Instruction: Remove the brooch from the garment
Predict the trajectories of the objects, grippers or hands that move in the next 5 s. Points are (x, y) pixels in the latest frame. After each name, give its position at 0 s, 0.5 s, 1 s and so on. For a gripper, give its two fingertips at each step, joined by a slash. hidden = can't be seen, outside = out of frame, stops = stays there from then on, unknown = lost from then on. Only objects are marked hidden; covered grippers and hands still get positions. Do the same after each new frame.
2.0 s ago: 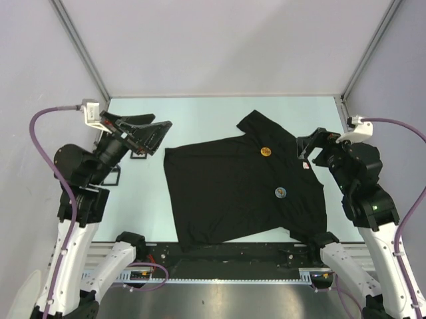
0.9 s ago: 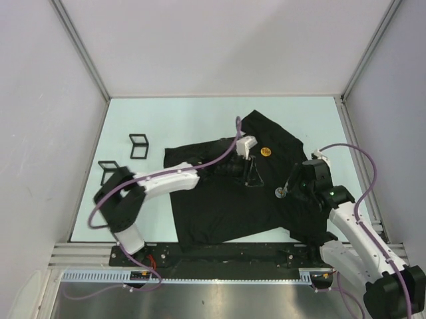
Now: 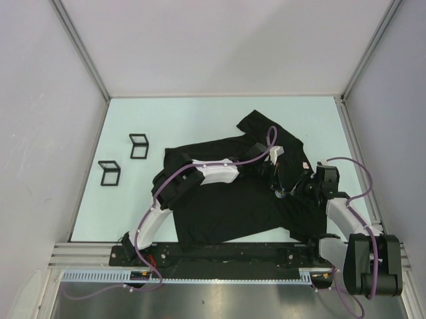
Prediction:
robot's left gripper: (282, 190)/(282, 190) (280, 190)/(280, 190) (279, 189)/(279, 189) (277, 188)/(277, 188) (271, 185)/(276, 187) (270, 187)/(276, 191) (276, 185)/(283, 190) (276, 189)/(278, 190) (277, 189)/(277, 189) (276, 188)/(276, 188) (276, 184)/(281, 187)
robot's right gripper: (285, 190)/(288, 194) (282, 189)/(286, 193) (281, 190)/(285, 193) (281, 187)/(282, 189) (280, 187)/(281, 188) (280, 185)/(281, 187) (279, 184)/(281, 186) (280, 184)/(282, 187) (284, 187)/(286, 189) stops

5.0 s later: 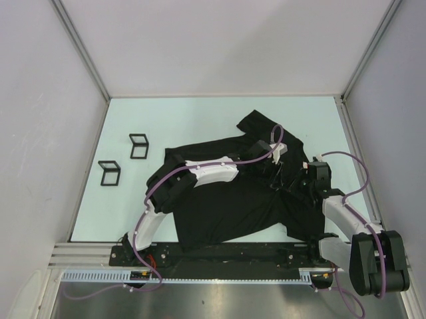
robot's right gripper: (284, 187)/(285, 188) (284, 185)/(285, 186) (283, 186)/(283, 187) (283, 186)/(283, 186) (282, 187)/(283, 187) (282, 186)/(283, 186) (281, 186)/(281, 186) (280, 185)/(280, 185) (277, 186)/(277, 186) (280, 183)/(280, 183) (288, 184)/(291, 186)

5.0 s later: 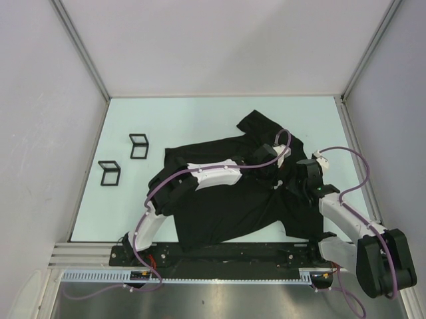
round blue brooch with white back: (278, 184) (274, 182) (273, 181) (271, 178) (269, 174) (242, 180) (238, 179) stops
robot's left gripper: (277, 184)/(277, 184) (273, 181)/(273, 181) (271, 180)/(271, 180) (267, 179)/(267, 179) (267, 171)/(267, 171) (238, 178)/(238, 178) (234, 178)/(234, 178) stops
robot's right gripper: (289, 184)/(291, 185) (286, 185)/(288, 187) (288, 184)/(290, 186) (300, 185)/(301, 187) (303, 191)/(306, 194) (250, 191)/(259, 189) (239, 187)/(242, 183) (238, 184)/(239, 181) (238, 183)/(239, 180) (236, 184)/(237, 183) (236, 184)/(236, 183)

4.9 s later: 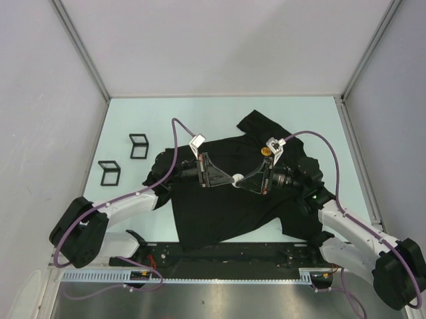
round blue brooch with white back: (238, 180) (237, 179) (237, 177) (237, 177) (235, 176) (225, 174) (180, 174) hidden hidden hidden hidden
robot's left gripper: (234, 180)/(234, 180) (234, 179)/(234, 179) (233, 177)/(233, 177) (232, 177)/(232, 177) (231, 176)/(231, 176) (222, 174)/(222, 174) (179, 174)/(179, 174) (140, 155)/(140, 155) (132, 147)/(132, 147) (135, 146)/(135, 146) (137, 149)/(137, 149)
robot's right gripper: (236, 184)/(236, 183) (235, 183)/(235, 183) (235, 180)/(235, 180) (236, 178)/(236, 178) (238, 176)/(241, 176) (252, 180)/(259, 178) (253, 180)/(263, 180) (247, 163)/(257, 164) (248, 166)/(259, 166) stops

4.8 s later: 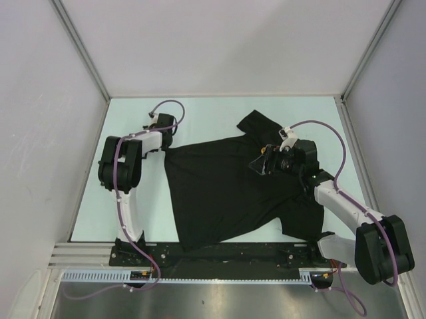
robot's left gripper: (137, 149)/(137, 149) (138, 148)/(138, 148) (138, 148)/(141, 149) (142, 142)/(156, 144) (179, 127)/(197, 128) (214, 146)/(226, 148) (245, 144)/(255, 147) (257, 144)/(266, 150) (259, 145)/(265, 151) (266, 145)/(269, 146) (262, 149)/(264, 149)
robot's right gripper: (250, 165)/(261, 164) (250, 165)/(261, 165) (249, 166)/(261, 165) (251, 167)/(263, 167) (264, 171)/(278, 175) (272, 155)/(279, 161) (289, 142)/(292, 146) (292, 148)/(295, 152) (282, 150)/(284, 153) (274, 150)/(276, 153) (272, 151)/(274, 153)

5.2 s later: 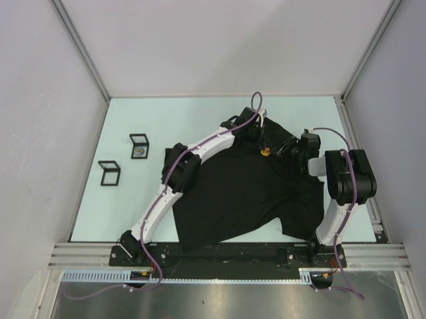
robot's left gripper: (262, 149)/(264, 149) (258, 148)/(264, 150) (260, 150)/(268, 157) (262, 149)/(265, 151) (263, 149)/(263, 149) stops
robot's right gripper: (270, 150)/(272, 153) (268, 150)/(269, 151) (268, 150)/(268, 150) (267, 149)/(267, 149) (267, 148)/(269, 151) (270, 147)/(272, 150) (265, 145)/(268, 147) (265, 145)/(265, 145) (264, 145)/(264, 145) (267, 139)/(270, 142) (268, 143)/(268, 143)

